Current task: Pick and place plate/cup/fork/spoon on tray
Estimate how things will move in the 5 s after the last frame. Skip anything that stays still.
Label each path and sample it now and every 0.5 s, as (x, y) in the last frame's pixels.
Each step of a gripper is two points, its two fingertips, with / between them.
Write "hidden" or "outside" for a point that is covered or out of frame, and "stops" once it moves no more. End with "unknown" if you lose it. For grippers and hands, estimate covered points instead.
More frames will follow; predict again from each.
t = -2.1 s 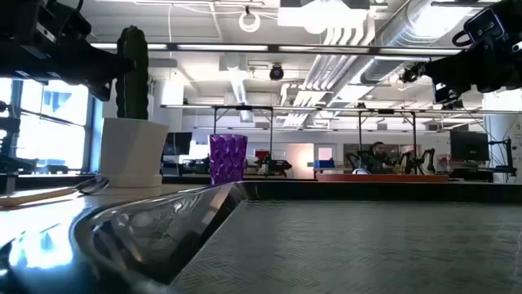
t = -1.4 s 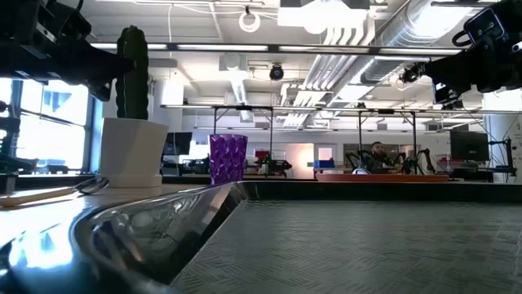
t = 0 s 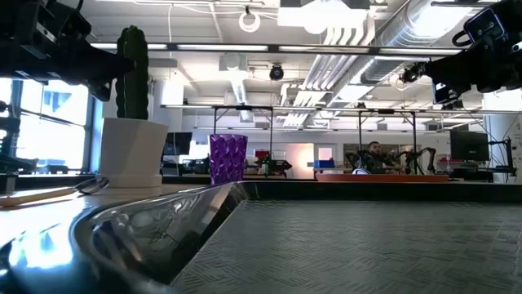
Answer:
robot's left gripper: (135, 65)/(135, 65) (135, 65)/(135, 65) (135, 65)/(135, 65) (137, 54)/(137, 54) (131, 11)/(131, 11) (144, 41)/(144, 41) (167, 59)/(167, 59) (189, 42)/(189, 39) (197, 56)/(197, 51) (197, 58)/(197, 53) (197, 64)/(197, 59)
robot's right gripper: (425, 69)/(425, 69) (425, 69)/(425, 69) (425, 69)/(425, 69) (423, 69)/(423, 70) (420, 34)/(420, 34) (416, 45)/(416, 45) (412, 58)/(412, 58) (399, 68)/(402, 80) (402, 115)/(415, 117) (392, 161)/(404, 162) (397, 178)/(407, 176)

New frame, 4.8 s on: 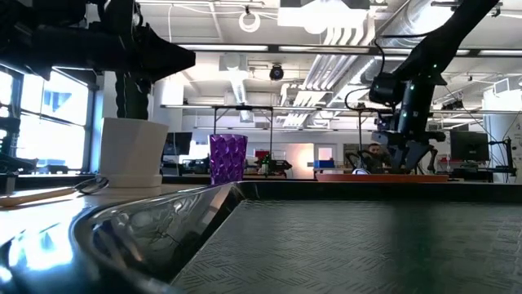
red-orange plate: (383, 179) (383, 179) (374, 175) (449, 155) (463, 152) (483, 174) (502, 181) stops
robot's left gripper: (197, 62)/(197, 57) (197, 65)/(197, 61) (197, 66)/(197, 61) (197, 67)/(197, 62) (197, 69)/(197, 65) (196, 71)/(197, 67) (196, 72)/(197, 67) (196, 72)/(197, 67) (196, 72)/(197, 67) (196, 71)/(197, 67) (195, 77)/(196, 72)
robot's right gripper: (394, 174)/(406, 173) (402, 182)/(406, 181) (401, 170)/(401, 170) (458, 139)/(458, 139) (487, 120)/(487, 120) outside outside outside (354, 60)/(354, 72) (249, 60)/(252, 63) (221, 115)/(224, 116)

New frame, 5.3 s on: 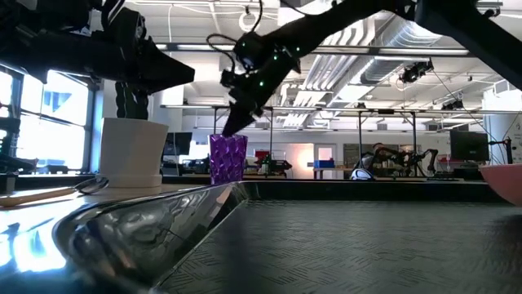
purple textured cup: (228, 159) (232, 159) (236, 159) (241, 159) (259, 146) (280, 113) (309, 125) (338, 138) (325, 145) stops
robot's left gripper: (195, 78)/(196, 74) (195, 78)/(196, 74) (195, 79)/(196, 74) (194, 80)/(196, 76) (195, 80)/(196, 76) (194, 84)/(195, 80) (193, 87)/(195, 83) (192, 89)/(194, 85) (192, 89)/(194, 85) (191, 93)/(193, 89) (201, 76)/(203, 70)
robot's right gripper: (223, 136)/(227, 136) (230, 142)/(234, 143) (233, 128)/(238, 129) (245, 147)/(250, 149) (251, 130)/(251, 130) (264, 94)/(264, 94) (302, 98)/(302, 98) (320, 125)/(320, 125) (318, 112)/(315, 119) (311, 70)/(311, 75) (327, 66)/(334, 69)

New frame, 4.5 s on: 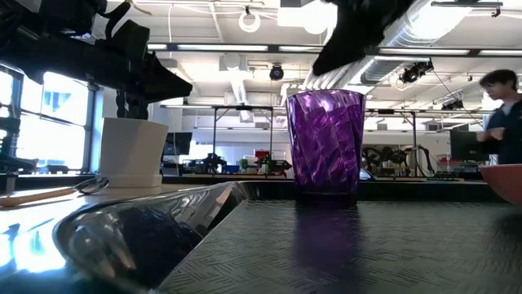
spoon with tan handle: (54, 193) (54, 193) (54, 193) (54, 193) (53, 188) (60, 162) (118, 124) (175, 87) (235, 16) (307, 62) (306, 123)
robot's left gripper: (191, 93)/(193, 89) (201, 76)/(203, 70) (182, 111)/(185, 110) (108, 157)/(120, 158) (90, 183)/(102, 186) (101, 193)/(105, 194) (124, 177)/(124, 177) (200, 63)/(200, 63) (229, 26)/(229, 26) (272, 86)/(272, 86) (275, 141)/(275, 140)
robot's right gripper: (311, 70)/(311, 75) (327, 66)/(334, 69) (339, 80)/(347, 80) (345, 91)/(352, 91) (345, 93)/(352, 93) (344, 95)/(351, 95) (340, 93)/(345, 96) (315, 11)/(312, 29) (310, 13)/(309, 29) (354, 34)/(349, 50) (409, 9)/(397, 28)

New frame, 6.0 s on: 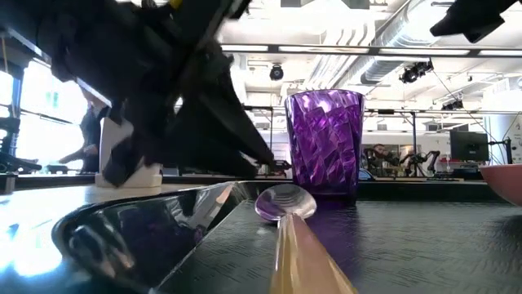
robot's left gripper: (256, 176)/(269, 165) (184, 51)/(189, 43) (169, 72)/(172, 71) (137, 119)/(137, 119) (141, 120)/(141, 120) (143, 119)/(143, 119) (145, 119)/(145, 119) (145, 120)/(145, 120) (145, 120)/(145, 120) (144, 123)/(144, 123) (144, 125)/(144, 125)
robot's right gripper: (448, 15)/(433, 32) (340, 5)/(332, 26) (178, 4)/(188, 27) outside/(13, 62) outside outside outside outside outside outside outside

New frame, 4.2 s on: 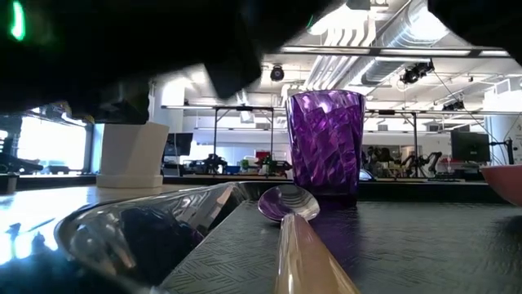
fork with tan handle: hidden hidden hidden hidden hidden hidden (38, 198) (71, 198) (72, 197) (74, 196) (112, 180)
robot's left gripper: (145, 120)/(145, 120) (145, 125)/(145, 125) (144, 125)/(144, 125) (145, 125)/(145, 125) (145, 125)/(145, 125) (143, 130)/(143, 130) (142, 132)/(142, 132) (128, 133)/(128, 133) (105, 143)/(105, 143) (103, 146)/(103, 146) (104, 150)/(104, 150)
robot's right gripper: outside outside outside outside outside outside (38, 181)/(38, 181) (141, 179)/(147, 172) (74, 186)/(99, 180) (89, 216)/(103, 213) (102, 211)/(105, 211)

